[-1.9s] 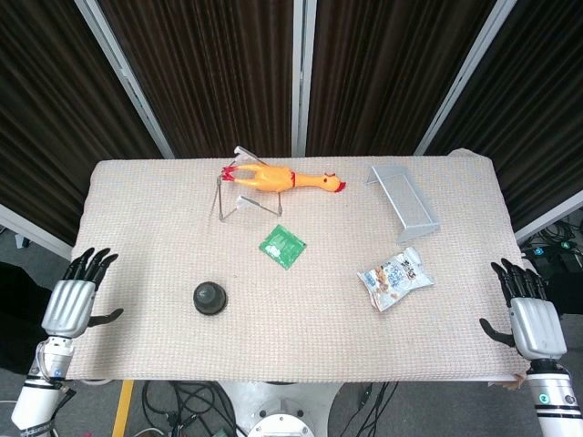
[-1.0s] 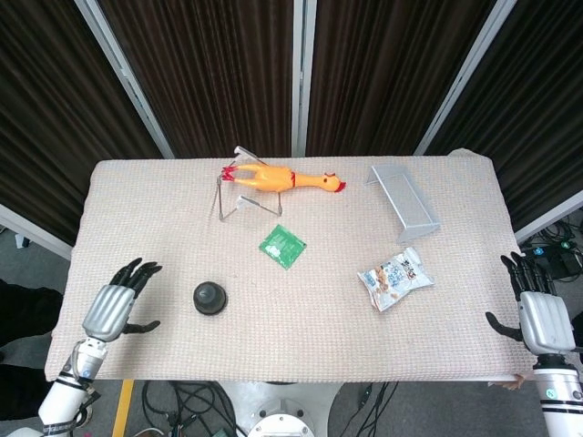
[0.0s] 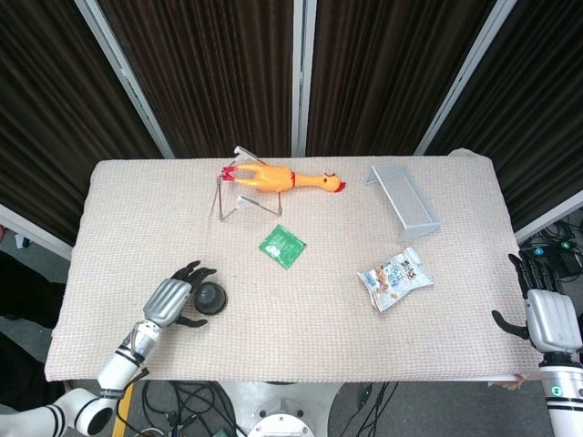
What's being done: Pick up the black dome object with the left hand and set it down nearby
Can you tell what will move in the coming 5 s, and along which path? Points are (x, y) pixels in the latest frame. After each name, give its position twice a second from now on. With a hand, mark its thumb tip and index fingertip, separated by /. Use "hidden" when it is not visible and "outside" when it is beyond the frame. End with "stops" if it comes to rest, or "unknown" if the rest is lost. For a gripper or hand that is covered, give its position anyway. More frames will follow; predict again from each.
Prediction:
black dome cover: (210, 297) (210, 297) (210, 297) (210, 297) (210, 296) (209, 295) (213, 290) (220, 235) (211, 259) (220, 235) (215, 275)
black round base with dice: (210, 300) (210, 300) (210, 300) (210, 300) (210, 299) (210, 298) (215, 293) (223, 238) (213, 262) (224, 238) (217, 278)
left hand: (207, 321)/(216, 271) (211, 320)/(222, 271) (212, 319)/(224, 270) (213, 317)/(223, 270) (214, 317)/(224, 273) (214, 316)/(222, 275) (219, 311)/(226, 276) (227, 258)/(235, 218) (217, 280)/(225, 245) (227, 258)/(236, 218) (217, 296)/(230, 260)
right hand: (493, 311)/(509, 255) (496, 313)/(512, 256) (497, 313)/(513, 257) (496, 314)/(512, 257) (496, 314)/(513, 259) (496, 315)/(513, 259) (497, 314)/(515, 259) (500, 312)/(520, 257) stops

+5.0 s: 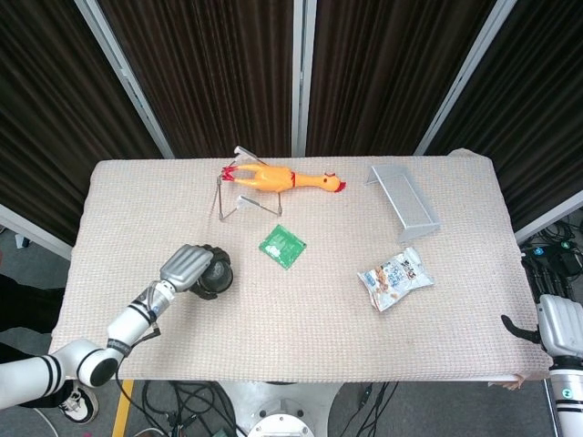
black dome cover: (215, 275) (269, 299) (264, 297) (256, 290) (253, 287) (210, 249) (247, 284) (191, 232) (235, 262) (221, 250) (224, 260)
black round base with dice: (217, 278) (270, 302) (264, 299) (258, 292) (254, 290) (211, 252) (248, 286) (193, 235) (236, 265) (222, 253) (225, 263)
left hand: (217, 296)/(230, 260) (267, 321)/(286, 284) (262, 318)/(280, 282) (255, 311)/(273, 275) (252, 309)/(269, 273) (212, 269)/(223, 234) (247, 305)/(263, 268) (195, 252)/(203, 216) (237, 283)/(249, 246) (224, 270)/(233, 235) (227, 280)/(237, 245)
right hand: (503, 316)/(522, 260) (500, 315)/(519, 260) (498, 318)/(517, 263) (500, 319)/(520, 264) (502, 319)/(521, 264) (502, 319)/(521, 264) (502, 317)/(522, 263) (495, 312)/(512, 257) (481, 303)/(498, 245) stops

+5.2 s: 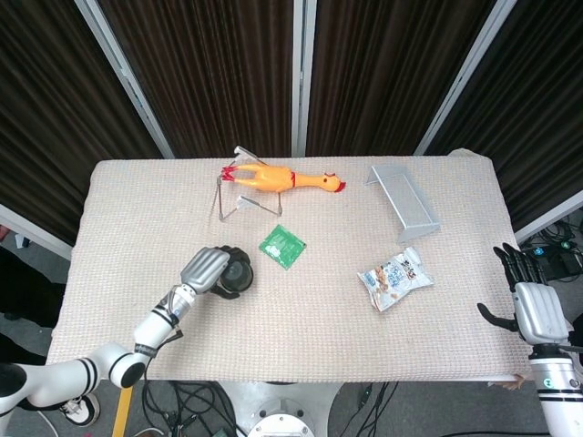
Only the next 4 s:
black dome cover: (236, 275) (235, 279) (234, 279) (234, 278) (234, 277) (230, 270) (217, 254) (205, 246) (204, 249)
left hand: (239, 295)/(250, 260) (237, 298)/(247, 264) (237, 298)/(251, 260) (233, 298)/(249, 260) (229, 295)/(247, 260) (227, 287)/(241, 254) (216, 272)/(226, 236) (199, 261)/(206, 217) (185, 250)/(189, 202)

